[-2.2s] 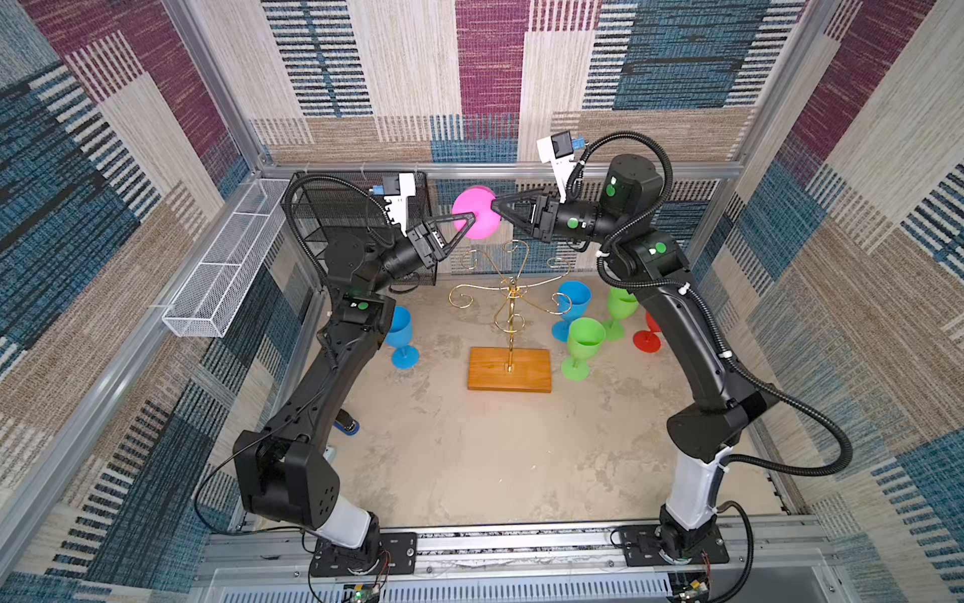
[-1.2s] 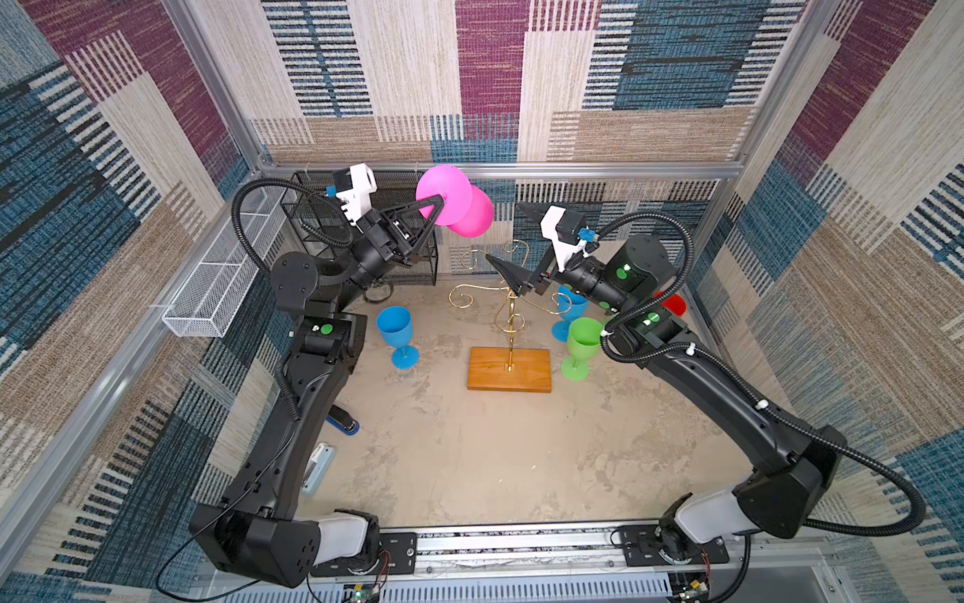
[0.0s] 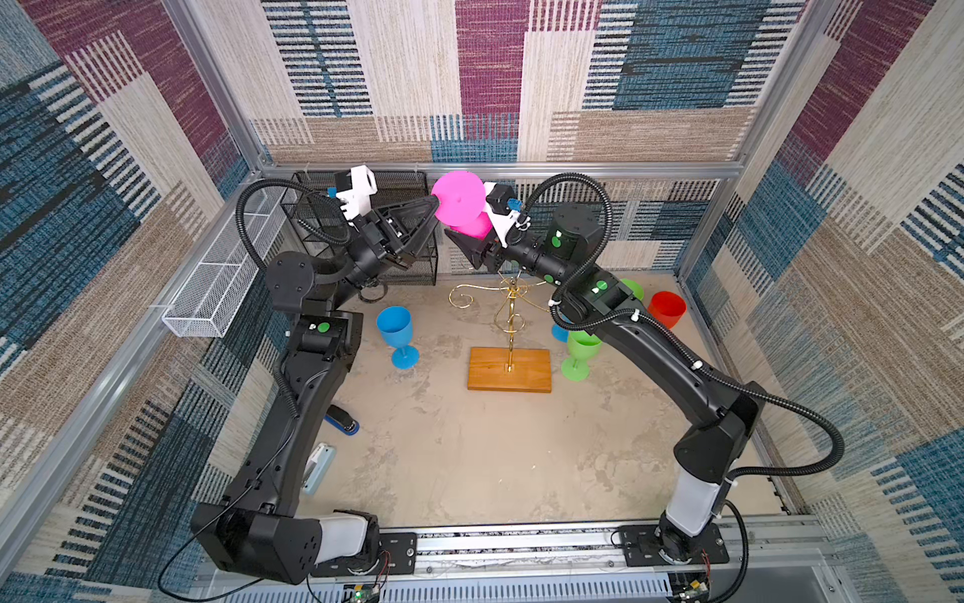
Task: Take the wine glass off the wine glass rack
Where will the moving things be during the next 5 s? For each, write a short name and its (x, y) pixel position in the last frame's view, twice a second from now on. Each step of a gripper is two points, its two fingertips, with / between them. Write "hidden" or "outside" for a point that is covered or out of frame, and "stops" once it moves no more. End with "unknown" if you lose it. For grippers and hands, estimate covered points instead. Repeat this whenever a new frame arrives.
pink wine glass: (467, 210) (471, 236) (476, 265) (472, 286) (472, 290) (469, 288) (451, 284) (433, 281) (441, 274) (476, 304) (491, 377)
robot's left gripper: (443, 206)/(439, 201) (406, 212)/(416, 224) (421, 235)/(445, 262) (439, 258)/(452, 278) (447, 273)/(448, 275) (401, 252)/(403, 253) (366, 260)/(367, 260) (373, 269)/(374, 270) (366, 268)/(378, 273) (314, 282)/(364, 286) (301, 302)/(349, 294)
robot's right gripper: (446, 230)/(470, 199) (463, 230)/(489, 201) (465, 295)/(488, 267) (461, 316)/(482, 288) (458, 323)/(479, 296) (494, 320)/(524, 277) (506, 296)/(536, 260) (458, 264)/(477, 241) (459, 262)/(461, 260) (510, 276)/(511, 274) (505, 361)/(507, 358)

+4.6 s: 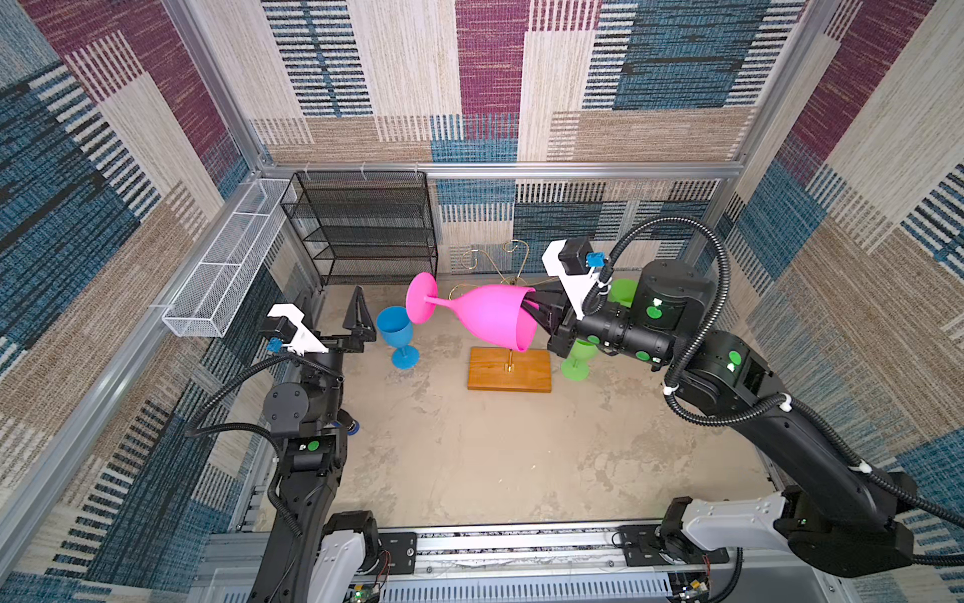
pink wine glass: (485, 312) (493, 393) (503, 425) stops
robot's left gripper: (308, 289)/(358, 287) (301, 303)/(349, 294) (303, 308)/(352, 300) (306, 309)/(355, 303) (332, 333)/(377, 331) (364, 371)/(405, 371) (361, 387)/(401, 384) (355, 381)/(395, 377) (359, 384)/(397, 381) (362, 378)/(401, 377) (371, 375)/(409, 378)
robot's right gripper: (510, 292)/(512, 289) (507, 375)/(509, 373) (516, 409)/(517, 407) (504, 409)/(517, 394) (532, 349)/(571, 321) (589, 332)/(633, 324) (613, 337)/(654, 340) (616, 351)/(657, 351) (615, 358)/(657, 355) stops

